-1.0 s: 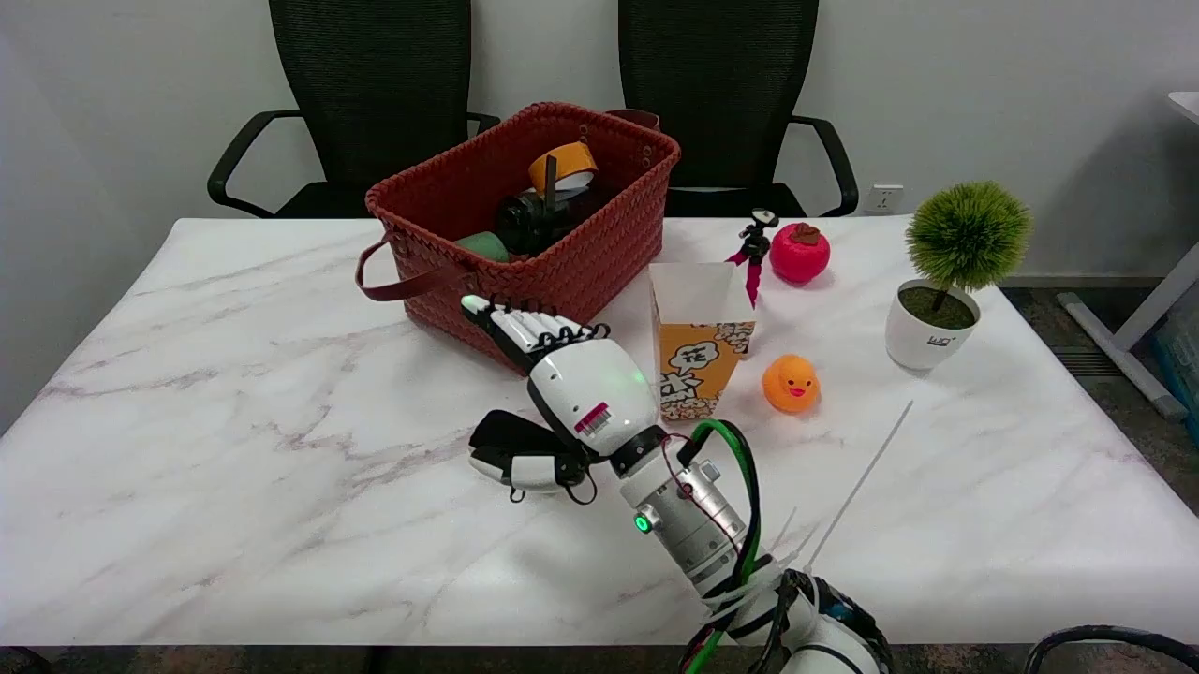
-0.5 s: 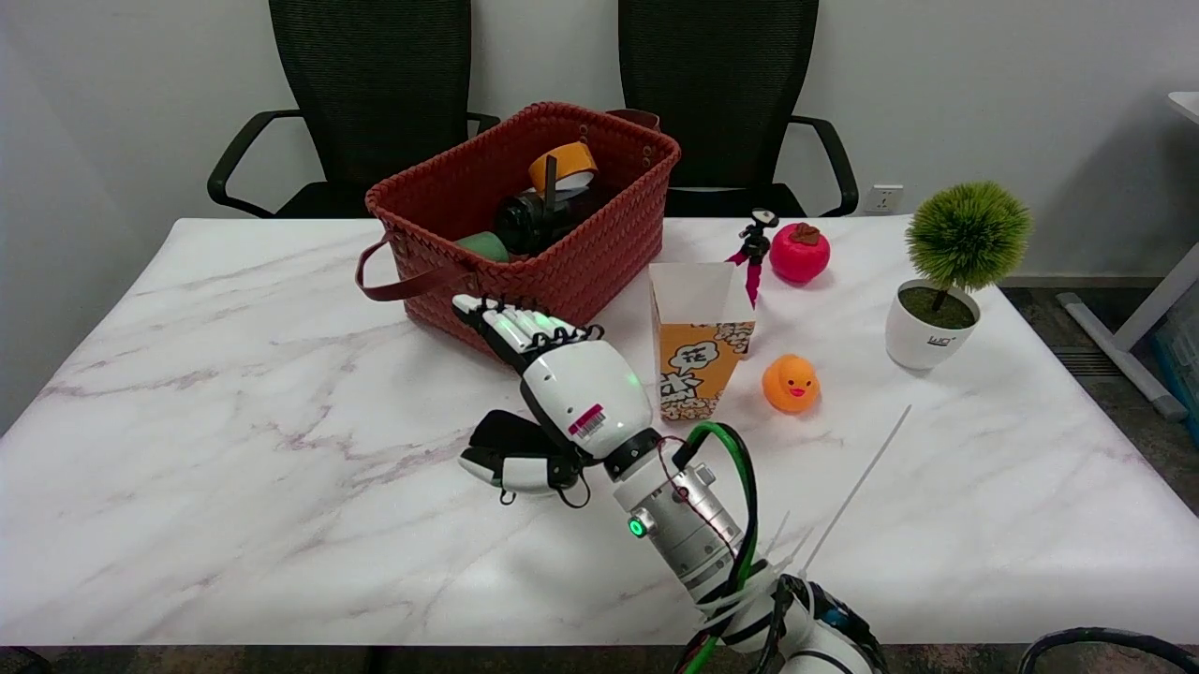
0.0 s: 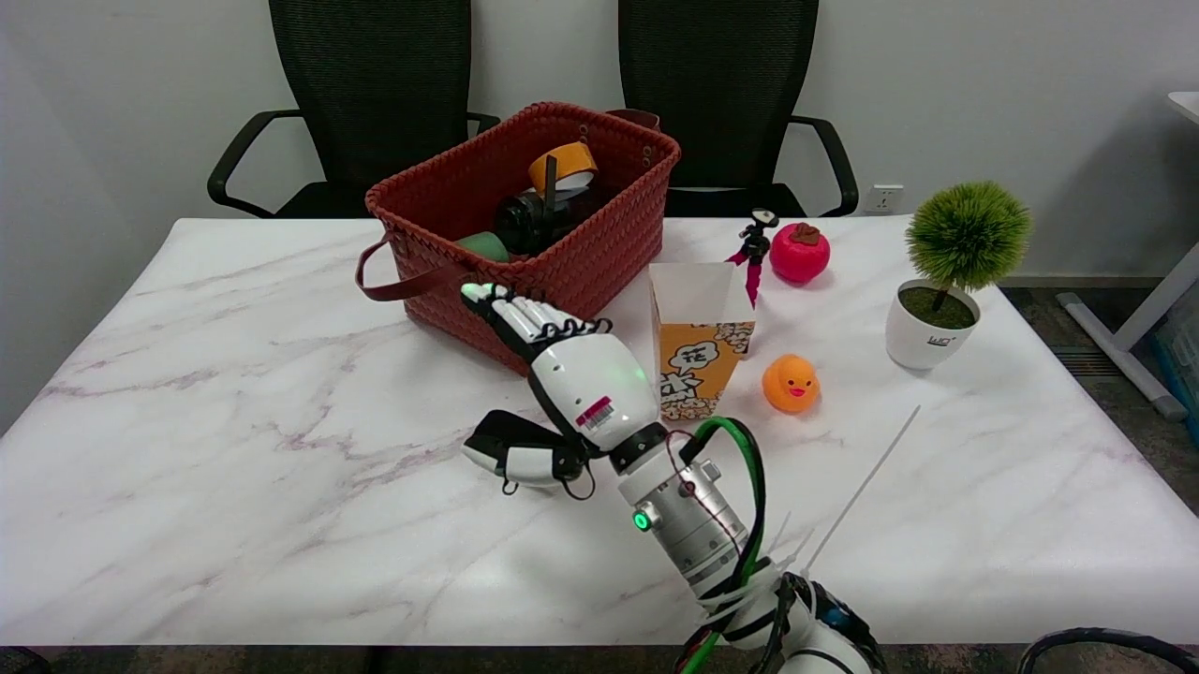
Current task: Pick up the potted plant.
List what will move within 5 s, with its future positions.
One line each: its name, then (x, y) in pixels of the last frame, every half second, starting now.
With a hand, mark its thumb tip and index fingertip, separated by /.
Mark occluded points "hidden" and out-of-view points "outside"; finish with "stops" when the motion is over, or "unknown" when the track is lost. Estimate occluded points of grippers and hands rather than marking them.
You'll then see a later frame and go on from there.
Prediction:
five-fingered robot hand: (465, 446)/(465, 288) (530, 371)/(568, 217) (606, 299)/(678, 152) (702, 238)/(797, 109) (789, 202)/(922, 81) (856, 196)/(1034, 89) (914, 201)/(1134, 115) (928, 238)/(1144, 174) (908, 284)/(1114, 223) (902, 304)/(1077, 257) (898, 305)/(1047, 271)

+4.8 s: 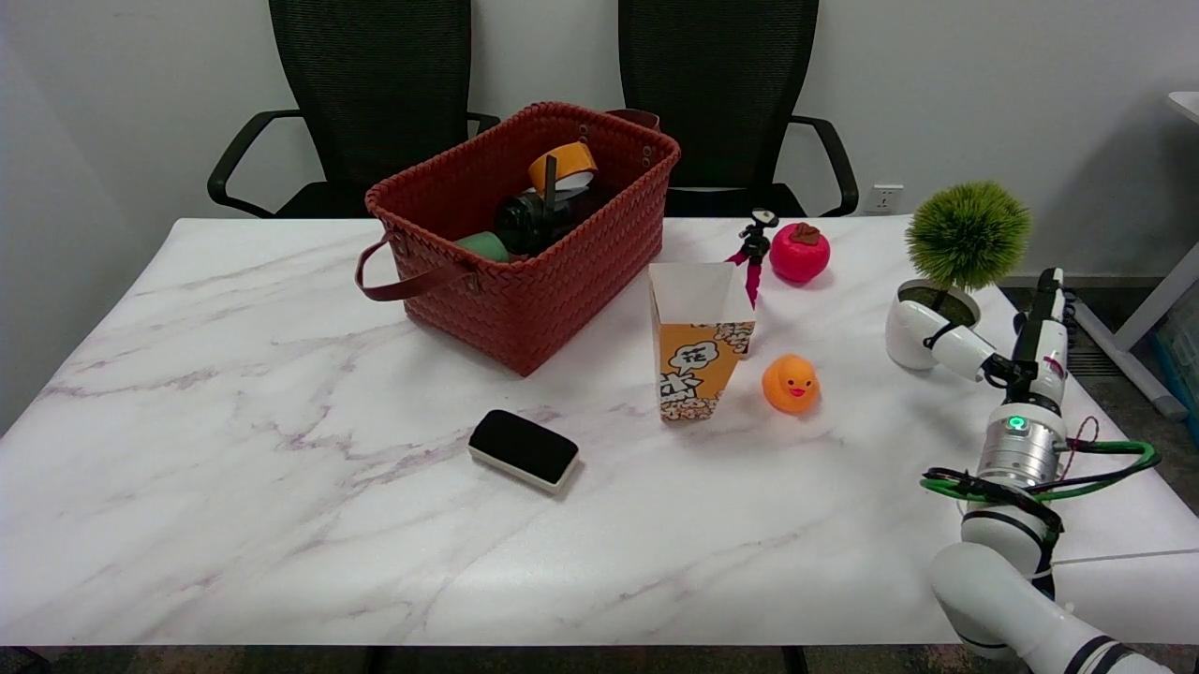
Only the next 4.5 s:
potted plant in white pot: (952, 275) (952, 275) (952, 275) (950, 273) (950, 271) (958, 273) (961, 273) (963, 270) (963, 260) (958, 246)
five-fingered robot hand: (899, 307)/(1057, 270) (897, 301)/(1032, 273) (882, 300)/(1008, 277) (875, 301)/(993, 279) (873, 307)/(991, 281) (883, 310)/(1004, 283) (890, 310)/(1011, 286) (893, 305)/(999, 295) (894, 296)/(980, 303) (894, 286)/(975, 299)

